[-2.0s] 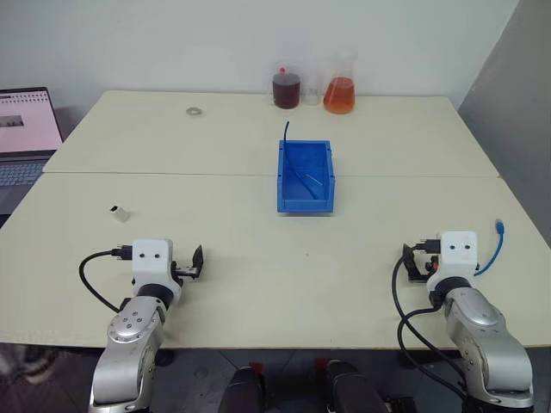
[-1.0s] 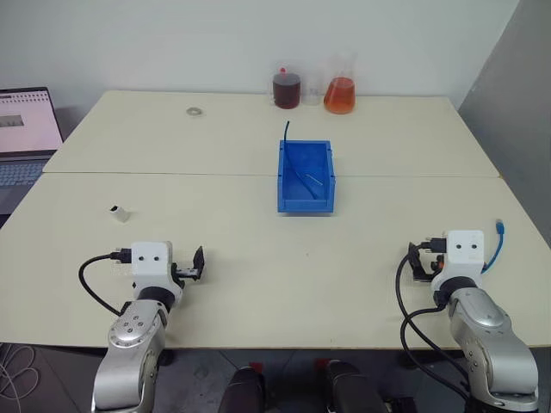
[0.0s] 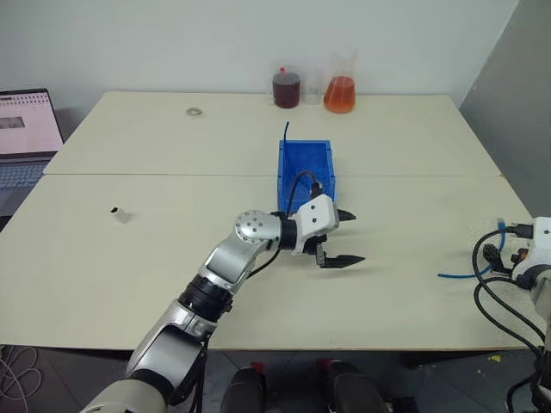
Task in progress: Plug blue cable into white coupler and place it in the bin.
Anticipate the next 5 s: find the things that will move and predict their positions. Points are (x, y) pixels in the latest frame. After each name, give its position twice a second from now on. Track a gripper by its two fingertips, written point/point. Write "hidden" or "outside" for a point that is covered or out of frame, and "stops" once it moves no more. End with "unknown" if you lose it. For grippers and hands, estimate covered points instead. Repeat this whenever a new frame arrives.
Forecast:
blue network cable with clear plug: (483, 261) (483, 261) (481, 258) (467, 261) (390, 259) (326, 262) (314, 266) stops
left gripper: (356, 218)/(366, 258) (359, 219)/(371, 260) (355, 216)/(368, 256) (325, 209)/(338, 248) (256, 236)/(280, 267) (212, 270)/(248, 289) (210, 274)/(245, 293) (215, 262)/(245, 288) (243, 239)/(255, 272) (267, 242)/(269, 276) (266, 251)/(267, 269)
right gripper: (485, 245)/(534, 244) (482, 241)/(513, 232) (480, 241)/(492, 236) (454, 239)/(456, 236) (364, 238)/(366, 235) (295, 247)/(296, 245) (290, 259)/(292, 246) (303, 267)/(307, 237) (327, 269)/(332, 232) (336, 262)/(347, 228) (339, 262)/(352, 229)

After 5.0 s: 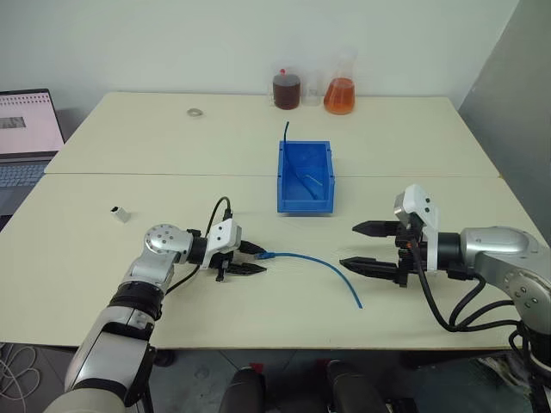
blue network cable with clear plug: (316, 267) (316, 270) (346, 229) (384, 179) (412, 141) (414, 137) (416, 132) (417, 125) (417, 119) (408, 117) (395, 118)
left gripper: (266, 251)/(267, 269) (263, 258)/(264, 265) (283, 234)/(285, 240) (306, 206)/(308, 209) (321, 188)/(324, 190) (323, 189)/(325, 191) (319, 190)/(323, 193) (295, 192)/(305, 200) (271, 195)/(287, 206) (180, 214)/(218, 224) (99, 238)/(153, 229)
right gripper: (339, 262)/(352, 229) (334, 260)/(349, 227) (334, 233)/(345, 211) (334, 202)/(340, 191) (333, 179)/(337, 176) (325, 184)/(330, 180) (323, 185)/(326, 181) (324, 179)/(327, 176) (324, 173)/(327, 171) (319, 172)/(321, 170) (311, 174)/(313, 172)

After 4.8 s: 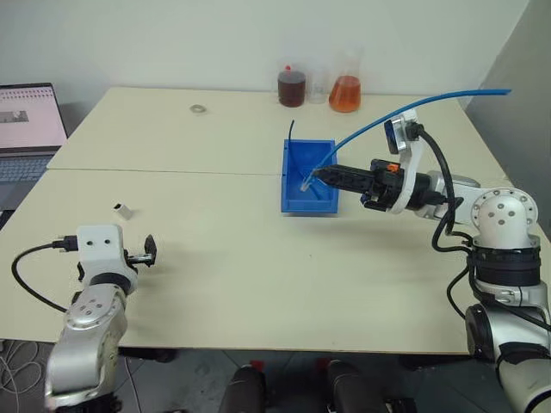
blue network cable with clear plug: (399, 119) (390, 118) (392, 118) (394, 117) (398, 120) (400, 123) (415, 128) (395, 143) (380, 182) (365, 220) (350, 250)
small white coupler: (120, 213) hidden hidden hidden hidden hidden (226, 209) (293, 267) (295, 267) (298, 267) (300, 267)
left gripper: (93, 235)/(151, 235) (108, 242)/(158, 219) (107, 236)/(150, 215) (106, 231)/(143, 210) (110, 224)/(133, 210) (114, 219)/(126, 212) (220, 212)/(232, 216) (288, 262)/(294, 275) (291, 262)/(297, 275) (294, 262)/(299, 275) (296, 262)/(301, 274)
right gripper: (313, 174)/(315, 171) (308, 175)/(311, 172) (310, 174)/(313, 172) (312, 174)/(314, 171) (316, 176)/(318, 173) (319, 178)/(321, 176) (331, 186)/(333, 183) (320, 199)/(323, 195) (314, 221)/(316, 216) (307, 243)/(309, 237) (300, 260)/(301, 253)

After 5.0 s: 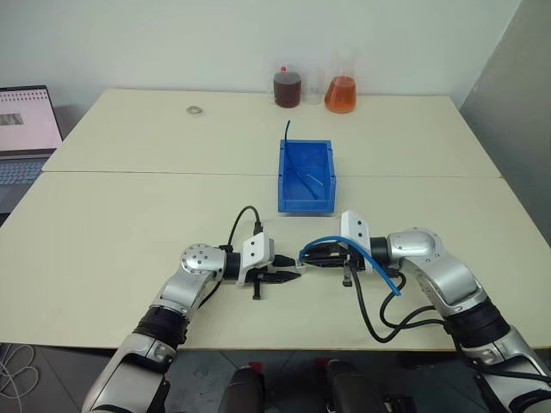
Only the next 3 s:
blue network cable with clear plug: (350, 250) (353, 252) (353, 255) (351, 259) (343, 239) (326, 183) (309, 128)
small white coupler: (300, 267) (301, 267) (301, 267) (301, 267) (301, 255) (299, 224) (297, 192)
left gripper: (296, 262)/(301, 274) (297, 262)/(302, 275) (297, 262)/(302, 275) (297, 262)/(302, 275) (288, 250)/(297, 264) (265, 219)/(285, 237) (242, 189)/(272, 209)
right gripper: (300, 260)/(301, 253) (303, 259)/(304, 252) (302, 260)/(304, 254) (300, 262)/(301, 256) (300, 247)/(301, 241) (302, 205)/(303, 199) (304, 163)/(305, 158)

